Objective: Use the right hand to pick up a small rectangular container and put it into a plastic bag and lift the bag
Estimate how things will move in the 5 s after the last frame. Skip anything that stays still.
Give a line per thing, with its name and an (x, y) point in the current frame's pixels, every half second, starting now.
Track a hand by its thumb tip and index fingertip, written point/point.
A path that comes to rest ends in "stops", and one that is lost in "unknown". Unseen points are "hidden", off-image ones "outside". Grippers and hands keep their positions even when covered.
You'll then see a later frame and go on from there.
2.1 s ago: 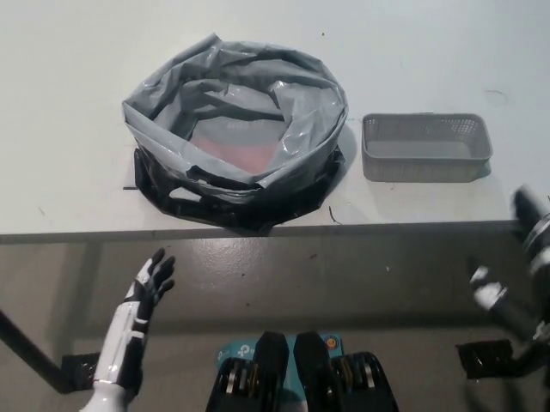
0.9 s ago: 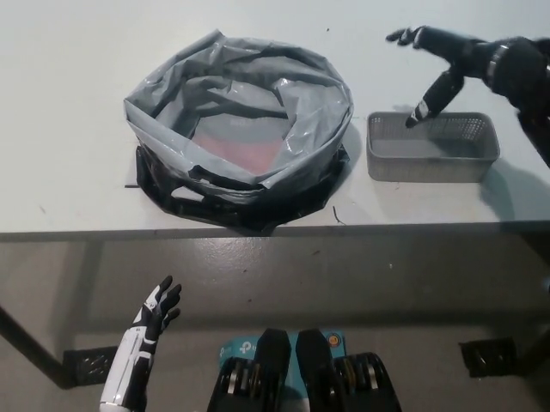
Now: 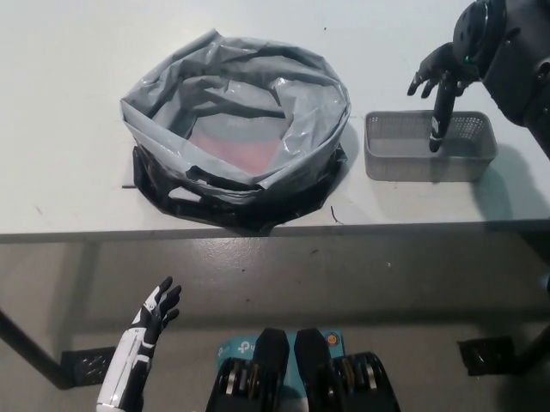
small grey rectangular container: (430, 147) (429, 146) (425, 142) (427, 137) (428, 135) (432, 118) (431, 125) stops
left robot hand: (156, 318)/(170, 278) (157, 317)/(171, 276) (157, 317)/(172, 275) (159, 307)/(171, 264) (157, 302)/(171, 259) (154, 290)/(168, 244) (151, 288)/(167, 244) (148, 297)/(163, 253) (147, 303)/(162, 259) stops
right robot hand: (434, 150)/(409, 94) (435, 160)/(411, 105) (429, 178)/(407, 118) (427, 188)/(407, 127) (420, 170)/(408, 129) (409, 125)/(410, 76) (407, 94)/(426, 74) (405, 52)/(425, 27) (402, 61)/(413, 14) (411, 107)/(403, 32) (420, 131)/(415, 56)

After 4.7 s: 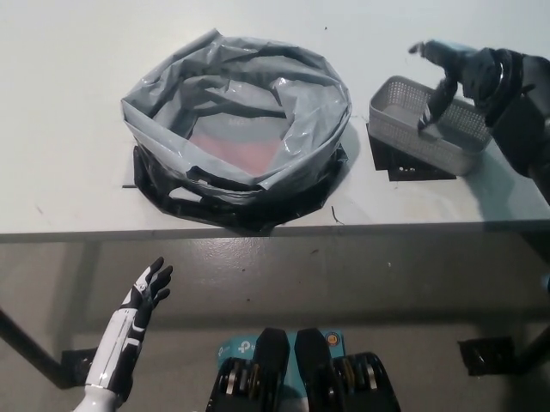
small grey rectangular container: (432, 125) (432, 125) (432, 125) (432, 125) (431, 128) (427, 126) (424, 112) (422, 94) hidden (211, 0) (178, 63)
right robot hand: (419, 130)/(410, 51) (420, 131)/(418, 58) (418, 118)/(416, 45) (435, 137)/(431, 68) (439, 158)/(436, 90) (428, 154)/(436, 92) (419, 141)/(440, 84) (416, 125)/(445, 70) outside (198, 26)/(228, 0) (189, 113)/(194, 28)

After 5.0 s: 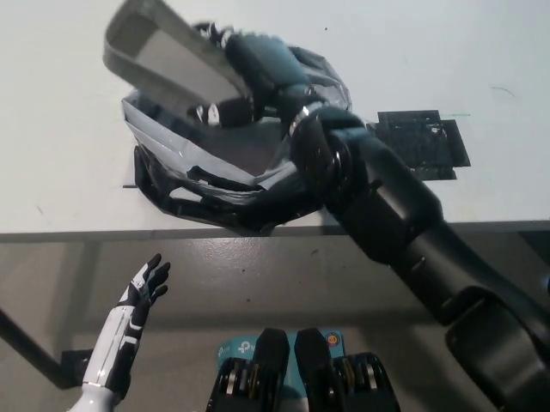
small grey rectangular container: (178, 63) (199, 104) (221, 125) (225, 130) (225, 130) (225, 130) (225, 130) (219, 133) (200, 141) (223, 116) (249, 62)
grey and black plastic bag: (235, 134) (235, 134) (235, 136) (235, 136) (235, 136) (235, 136) (235, 136) (228, 139) (210, 145) (232, 100) (247, 42)
left robot hand: (143, 300)/(159, 255) (143, 298)/(159, 252) (143, 291)/(158, 245) (141, 289)/(157, 243) (140, 293)/(156, 246) (139, 300)/(155, 254) (139, 300)/(155, 254) (139, 299)/(155, 253) (141, 293)/(156, 248) (142, 288)/(157, 242) (142, 288)/(157, 241)
right robot hand: (189, 113)/(194, 28) (215, 154)/(229, 71) (226, 157)/(229, 71) (218, 90)/(238, 14) (252, 76)/(277, 0) (298, 107)/(314, 23) (304, 112)/(327, 45) (293, 122)/(333, 95) (291, 111)/(317, 95) (304, 24)/(320, 22) outside

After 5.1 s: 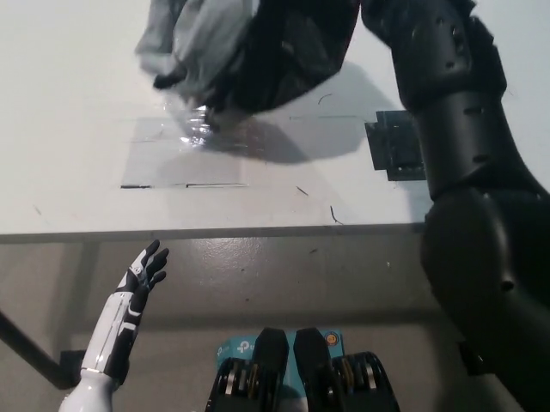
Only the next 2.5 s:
small grey rectangular container: (253, 50) (302, 63) (331, 71) stops
grey and black plastic bag: (249, 30) (312, 61) (349, 79) stops
left robot hand: (142, 288)/(157, 241) (149, 287)/(159, 242) (153, 280)/(162, 236) (154, 255)/(168, 210) (159, 225)/(174, 180) (162, 209)/(178, 163)

